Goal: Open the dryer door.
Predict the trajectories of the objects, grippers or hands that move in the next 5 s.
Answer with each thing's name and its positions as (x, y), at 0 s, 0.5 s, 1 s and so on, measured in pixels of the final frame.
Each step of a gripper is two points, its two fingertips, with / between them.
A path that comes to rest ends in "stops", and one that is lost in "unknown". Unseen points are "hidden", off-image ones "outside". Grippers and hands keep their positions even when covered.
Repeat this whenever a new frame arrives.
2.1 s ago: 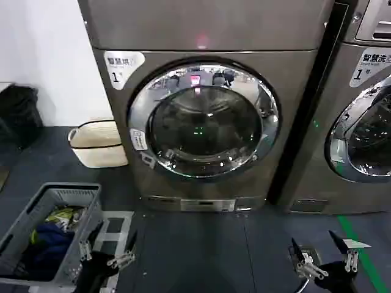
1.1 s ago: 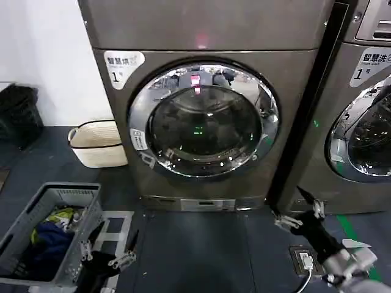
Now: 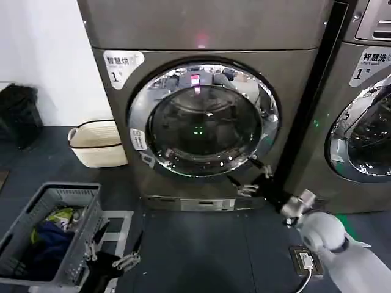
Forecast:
round chrome and glass dryer door: (203, 120) (203, 120) (203, 120) (203, 120) (203, 120) (203, 120) (203, 120) (203, 121) (202, 123) (200, 127) (201, 134)
left gripper: (109, 221)/(142, 231) (110, 221)/(143, 231) (110, 220)/(143, 230) (110, 220)/(144, 230) (111, 220)/(144, 229) (111, 220)/(144, 228) (111, 219)/(144, 228) (110, 218)/(143, 227) (101, 211)/(135, 219) (85, 186)/(117, 195) (83, 171)/(114, 182)
right gripper: (227, 175)/(247, 157) (205, 167)/(227, 151) (182, 167)/(202, 147) (166, 164)/(187, 143) (150, 161)/(172, 138) (142, 161)/(162, 136) (133, 160)/(152, 134) (127, 161)/(147, 133) (125, 168)/(144, 137) (124, 178)/(143, 144) (132, 197)/(146, 157)

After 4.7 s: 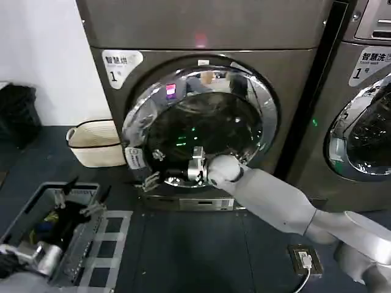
round chrome and glass dryer door: (200, 128) (202, 137) (204, 146) (209, 155) (217, 166) (231, 176) (238, 180) (261, 185) (297, 191) (319, 192) (326, 192)
left gripper: (78, 176)/(111, 186) (86, 168)/(116, 180) (93, 159)/(121, 175) (107, 152)/(134, 172) (135, 150)/(160, 175) (167, 159)/(184, 190) (186, 170)/(201, 206) (214, 177)/(228, 219) (242, 181)/(257, 227) (262, 184)/(278, 233) (281, 187)/(296, 237)
right gripper: (124, 183)/(142, 146) (137, 207)/(149, 164) (150, 232)/(156, 182) (169, 255)/(169, 201) (197, 276)/(192, 221) (230, 290)/(212, 231) (264, 275)/(244, 224) (317, 239)/(306, 200) (357, 215)/(353, 183) outside outside

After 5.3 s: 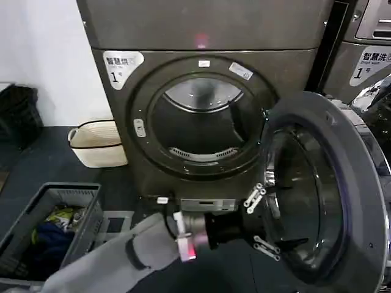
round chrome and glass dryer door: (328, 192) (337, 190) (348, 187) (356, 179) (359, 166) (356, 151) (356, 149) (356, 150) (358, 153) (359, 156) (359, 156)
left gripper: (293, 187)/(309, 240) (317, 189)/(333, 241) (331, 177)/(344, 224) (344, 160)/(355, 202) (342, 148)/(355, 184) (319, 142)/(328, 171) (314, 140)/(322, 169) (313, 142)/(322, 172) (310, 148)/(321, 180) (307, 154)/(320, 189) (231, 171)/(248, 202)

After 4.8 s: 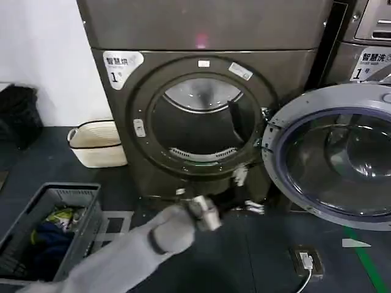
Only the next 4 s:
left gripper: (264, 161)/(279, 196) (181, 186)/(202, 211) (132, 209)/(151, 227) (86, 204)/(105, 211) (66, 216)/(84, 220) (54, 223)/(72, 227) (53, 225)/(73, 230) (52, 227)/(73, 234) (52, 228)/(73, 236)

